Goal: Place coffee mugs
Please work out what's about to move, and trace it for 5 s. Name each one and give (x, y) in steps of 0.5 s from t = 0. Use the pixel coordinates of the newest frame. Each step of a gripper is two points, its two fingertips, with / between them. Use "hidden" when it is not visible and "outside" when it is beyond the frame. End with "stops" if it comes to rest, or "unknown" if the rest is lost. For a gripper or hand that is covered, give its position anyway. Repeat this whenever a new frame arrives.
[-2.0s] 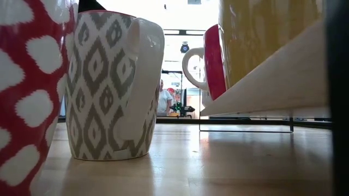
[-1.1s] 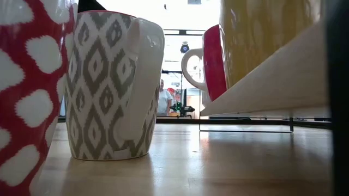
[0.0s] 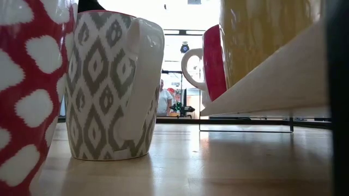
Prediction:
gray and white patterned mug: (113, 86) (113, 86) (113, 86) (113, 86) (113, 86) (113, 86) (117, 86) (120, 87) (109, 55) (97, 23) hidden
black robot gripper: (49, 35)/(27, 30) (87, 8)/(68, 6) (123, 11)/(125, 11) (127, 37)/(144, 49) (127, 47)/(144, 60) (128, 57)/(143, 71) (127, 61)/(139, 70) (127, 64)/(135, 70) (116, 35)/(123, 41) (105, 4)/(113, 12) outside

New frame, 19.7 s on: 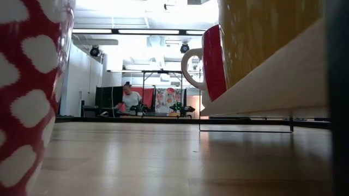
red mug with white spots: (26, 91) (26, 91) (26, 91) (26, 91) (26, 91) (26, 91) (26, 91) (26, 91) (22, 91) (18, 88) (11, 78)
black robot gripper: outside outside outside outside outside outside outside (49, 30)/(5, 24) (55, 54)/(16, 48) (56, 72)/(33, 66) (47, 79)/(35, 74)

